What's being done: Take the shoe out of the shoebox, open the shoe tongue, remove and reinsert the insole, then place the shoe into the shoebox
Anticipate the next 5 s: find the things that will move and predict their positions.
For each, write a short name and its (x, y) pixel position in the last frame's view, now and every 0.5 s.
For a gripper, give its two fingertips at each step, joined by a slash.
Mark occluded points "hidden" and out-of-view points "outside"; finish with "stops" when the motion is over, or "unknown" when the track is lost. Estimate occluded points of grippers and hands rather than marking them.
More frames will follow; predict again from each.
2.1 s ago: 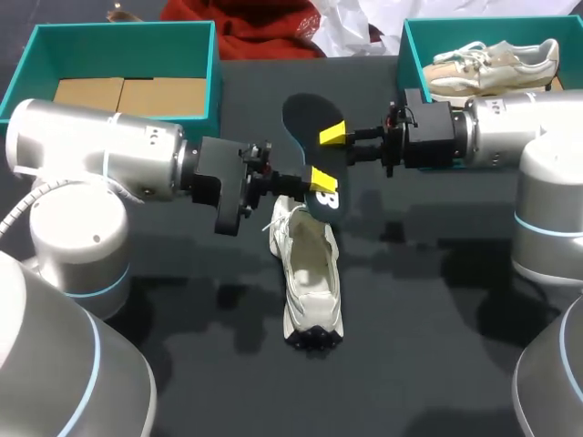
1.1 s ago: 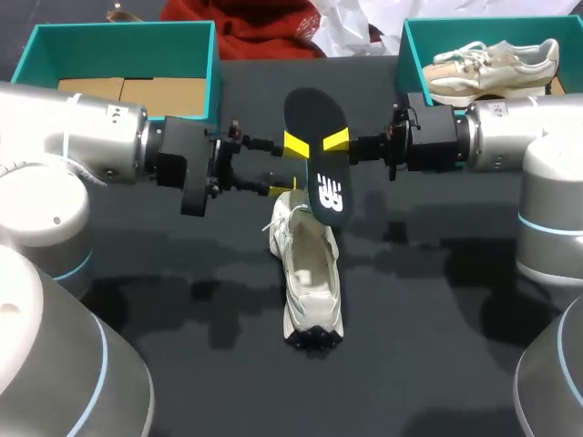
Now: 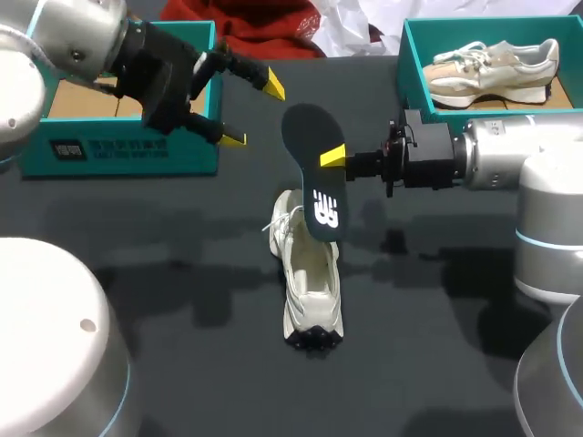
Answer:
robot's left gripper: (281, 98)/(245, 138) (297, 68)/(251, 108) (324, 54)/(269, 85) (339, 65)/(278, 79) (347, 73)/(285, 75) (350, 73)/(289, 71) (350, 67)/(290, 71) (318, 78)/(259, 94) (295, 97)/(241, 123) (283, 110)/(237, 139) (278, 110)/(240, 145)

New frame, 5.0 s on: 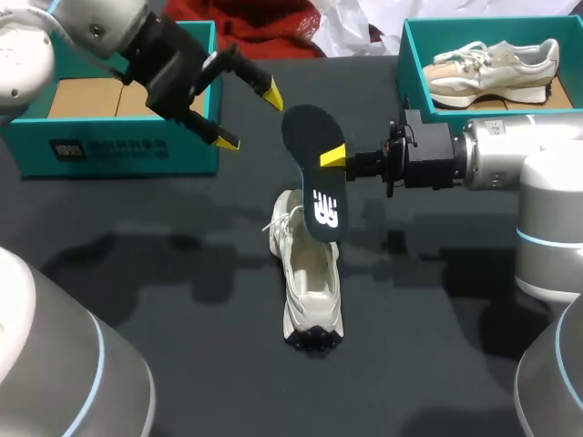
black insole with white logo: (318, 170) (318, 170) (318, 171) (314, 174) (306, 182) (304, 183) (303, 184) (292, 187) (280, 194) (277, 200) (279, 213)
robot's left gripper: (278, 110)/(240, 145) (273, 117)/(248, 157) (284, 124)/(269, 168) (286, 125)/(277, 171) (302, 141)/(298, 169) (304, 157)/(303, 164) (306, 161)/(305, 163) (291, 159)/(290, 161) (276, 171)/(275, 173) (277, 172)/(276, 175) (275, 183)/(274, 186)
robot's right gripper: (320, 163)/(320, 165) (320, 163)/(320, 165) (320, 163)/(320, 165) (314, 164)/(314, 166) (306, 174)/(306, 176) (305, 175)/(305, 178) (306, 176)/(306, 178) (324, 164)/(326, 188) (334, 173)/(338, 195) (346, 184)/(348, 192) (359, 210)/(366, 200)

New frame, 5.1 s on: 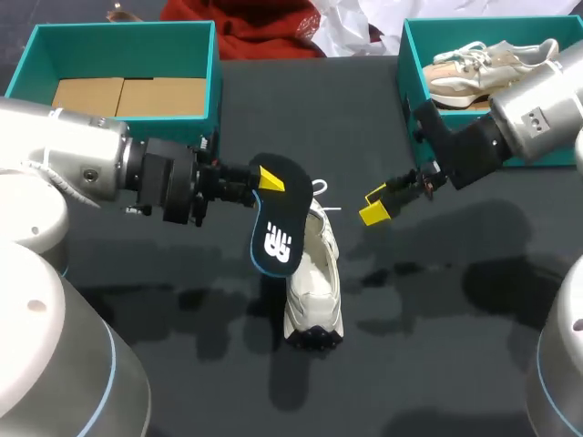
black insole with white logo: (280, 216) (302, 251) (304, 254) (307, 260) (309, 279) (310, 286) (317, 285) (322, 284) stops
robot's left gripper: (283, 192)/(282, 195) (301, 231)/(300, 235) (297, 234)/(296, 238) (302, 251)/(301, 255) (302, 274)/(301, 278) (304, 281)/(304, 285) (315, 277)/(314, 281) (320, 278)/(319, 282) (320, 279)/(320, 282) stops
robot's right gripper: (362, 222)/(368, 207) (404, 269)/(400, 238) (404, 271)/(401, 239) (391, 298)/(391, 251) (379, 319)/(383, 267) (368, 310)/(368, 263) (354, 309)/(356, 264) (350, 309)/(352, 265) (349, 312)/(351, 267) stops

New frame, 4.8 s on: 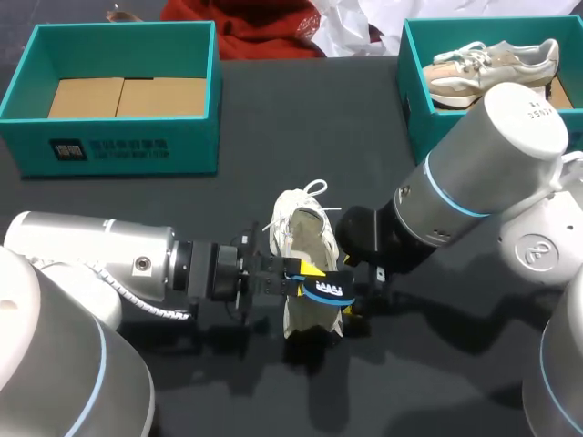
black insole with white logo: (324, 286) (328, 283) (330, 278) (329, 277) (329, 277) (326, 278) (323, 276) (319, 273) stops
robot's left gripper: (323, 280)/(323, 283) (327, 277)/(327, 281) (329, 275)/(329, 279) (326, 274)/(326, 277) (324, 274)/(324, 277) (320, 276)/(320, 280) (317, 276)/(317, 279) (312, 271)/(313, 275) (312, 270)/(312, 273) (313, 263)/(313, 275) (317, 259)/(318, 272)

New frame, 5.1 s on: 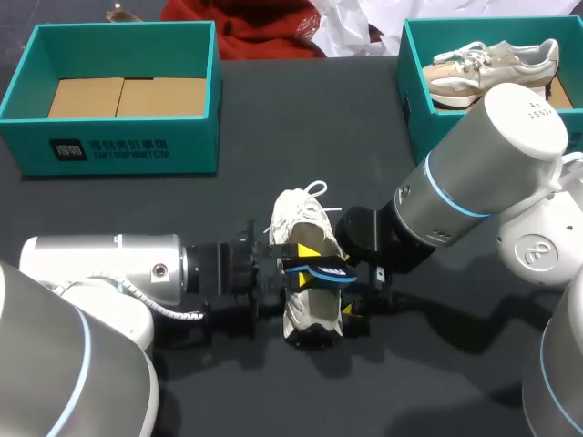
black insole with white logo: (320, 269) (324, 272) (322, 268) (312, 258) stops
robot's left gripper: (318, 260)/(318, 273) (327, 270)/(327, 275) (323, 273)/(323, 276) (313, 266)/(313, 269) (316, 259)/(315, 273) (325, 263)/(324, 277) (325, 273)/(324, 276) (316, 268)/(316, 271) (321, 259)/(320, 274) (324, 266)/(324, 274) (318, 271)/(317, 274)

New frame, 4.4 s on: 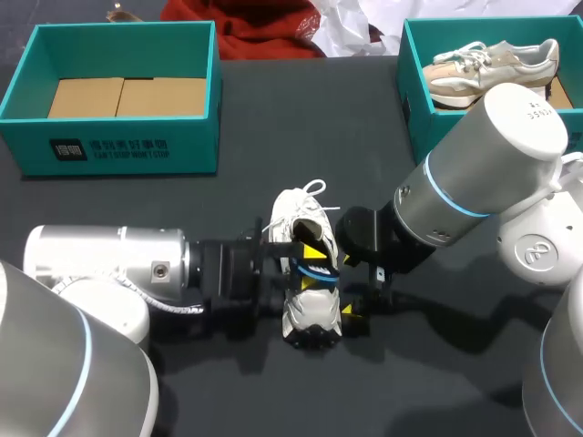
robot's left gripper: (324, 261)/(323, 275) (319, 272)/(319, 275) (317, 268)/(317, 271) (322, 260)/(321, 278) (318, 277)/(318, 280) (321, 272)/(320, 279) (320, 265)/(316, 281) (315, 264)/(310, 278) (299, 249)/(295, 256) (286, 248)/(281, 255) (262, 243)/(256, 247)
robot's right gripper: (347, 315)/(348, 270) (347, 315)/(348, 270) (347, 315)/(348, 270) (347, 315)/(348, 270) (347, 315)/(348, 270) (347, 315)/(348, 270) (347, 315)/(348, 270) (347, 315)/(348, 270) (350, 314)/(351, 270) (388, 309)/(392, 264) (416, 305)/(421, 259)

